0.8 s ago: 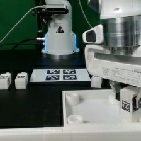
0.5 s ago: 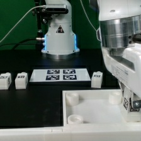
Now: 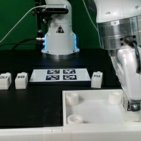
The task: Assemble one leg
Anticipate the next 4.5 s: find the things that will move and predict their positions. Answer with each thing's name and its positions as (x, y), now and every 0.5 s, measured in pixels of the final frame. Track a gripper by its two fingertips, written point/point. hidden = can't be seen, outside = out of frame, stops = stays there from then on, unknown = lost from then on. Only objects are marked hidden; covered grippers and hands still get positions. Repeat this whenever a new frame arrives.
gripper: (130, 99)/(134, 106) (119, 100)/outside (113, 103)/outside (116, 104)/outside (124, 103)/(136, 106) (131, 103)/(134, 109) (131, 102)/(133, 112) (120, 95)/(138, 105) (122, 89)/outside (122, 89)/outside

